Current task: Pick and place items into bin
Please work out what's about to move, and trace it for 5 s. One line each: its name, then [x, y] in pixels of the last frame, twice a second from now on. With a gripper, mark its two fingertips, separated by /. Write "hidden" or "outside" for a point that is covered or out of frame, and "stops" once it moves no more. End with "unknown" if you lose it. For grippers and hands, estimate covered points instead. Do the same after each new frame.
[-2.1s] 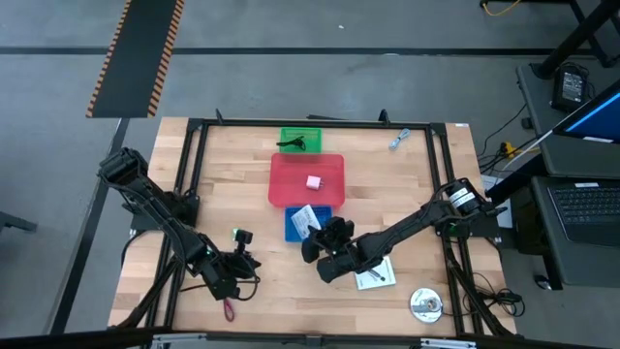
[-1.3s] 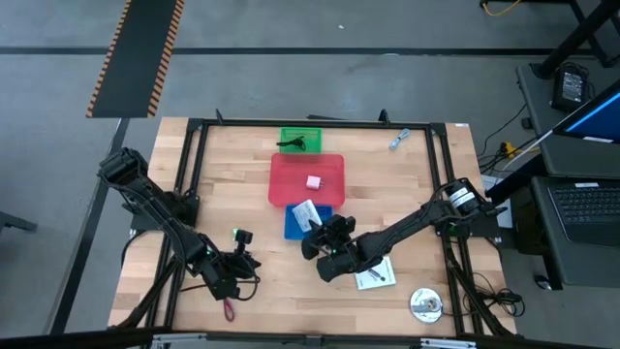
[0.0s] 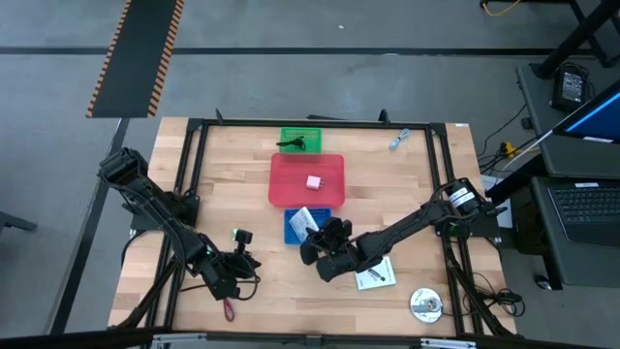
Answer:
robot's left gripper: [261, 264]/[261, 265] [261, 264]/[261, 265] [261, 264]/[261, 265] [260, 265]/[260, 265] [260, 265]/[260, 265] [260, 265]/[260, 265] [262, 263]/[262, 263] [265, 246]/[265, 246] [266, 250]/[266, 250] [255, 269]/[255, 269] [242, 290]/[242, 291]
robot's right gripper: [308, 228]/[310, 227] [307, 224]/[310, 223] [306, 225]/[311, 222] [304, 224]/[312, 220] [310, 222]/[318, 217] [305, 225]/[313, 219] [304, 220]/[309, 214] [326, 209]/[327, 208] [341, 205]/[341, 205] stops

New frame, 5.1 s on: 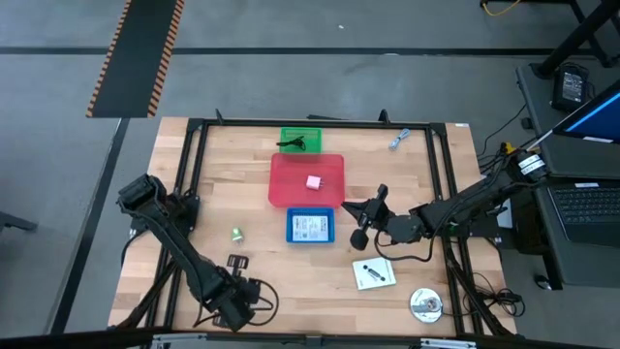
coiled pink cable: hidden hidden hidden hidden hidden [234, 300] [241, 288] [251, 269] [257, 246] [264, 207] [273, 170]
robot's left gripper: [241, 291]/[240, 292] [238, 289]/[236, 300] [229, 286]/[225, 300] [226, 286]/[220, 298] [226, 284]/[222, 292] [226, 290]/[226, 291] [239, 279]/[238, 279] [251, 265]/[251, 265] [255, 245]/[255, 246] [273, 210]/[273, 210] [279, 170]/[279, 170]

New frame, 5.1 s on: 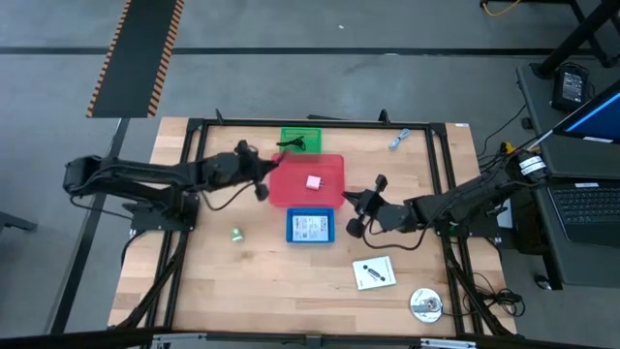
coiled pink cable: [275, 163] [293, 140] [301, 131] [305, 132] [306, 135] hidden hidden [304, 138] stops
robot's left gripper: [278, 164]/[279, 164] [286, 143]/[286, 144] [286, 134]/[286, 134] [287, 128]/[287, 129] [293, 129]/[293, 129] [290, 134]/[290, 135] [291, 134]/[290, 137] [294, 130]/[292, 135] [295, 126]/[293, 130] [301, 134]/[301, 135] [305, 139]/[305, 139]
robot's right gripper: [343, 193]/[343, 193] [344, 180]/[344, 180] [346, 174]/[346, 173] [348, 173]/[348, 173] [349, 174]/[349, 173] [349, 174]/[349, 173] [349, 174]/[349, 173] [349, 174]/[349, 173] [350, 174]/[350, 174] [350, 174]/[350, 174] [344, 181]/[344, 181]

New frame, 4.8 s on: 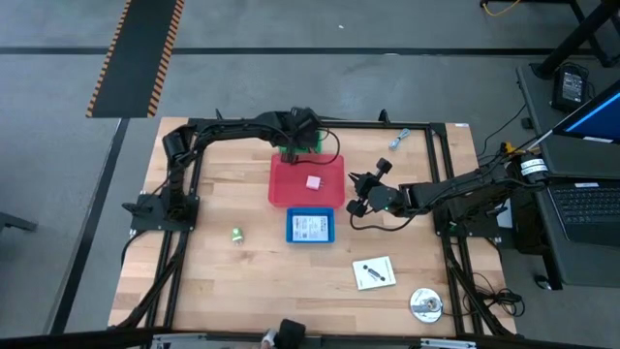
robot's left gripper: [301, 138]/[301, 138] [300, 143]/[300, 143] [286, 162]/[286, 162] [283, 189]/[283, 189] [282, 207]/[282, 207] [281, 218]/[281, 218] [287, 228]/[287, 228] [305, 240]/[305, 240] [320, 252]/[320, 252] [337, 254]/[337, 255] [349, 266]/[349, 266]
robot's right gripper: [350, 174]/[350, 174] [344, 173]/[344, 173] [346, 159]/[346, 159] [346, 157]/[346, 157] [344, 164]/[344, 164] [338, 195]/[338, 195] [338, 202]/[338, 202] [337, 201]/[337, 201] [339, 232]/[339, 232] [363, 249]/[363, 249] [390, 269]/[390, 269]

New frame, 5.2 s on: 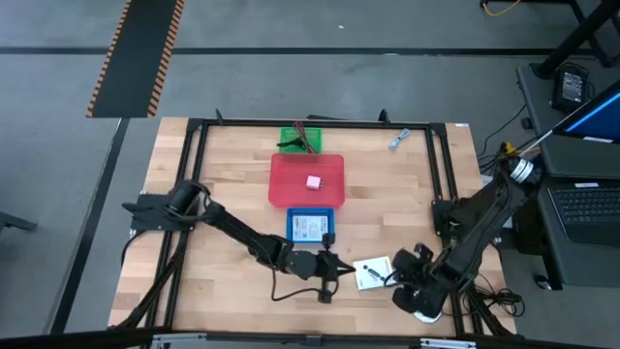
robot's left gripper: [355, 270]/[355, 270] [355, 279]/[355, 280] [355, 281]/[355, 281] [355, 281]/[355, 281] [355, 281]/[355, 281] [352, 277]/[354, 284] [349, 270]/[354, 278] [347, 274]/[352, 281] [345, 271]/[351, 278] stops

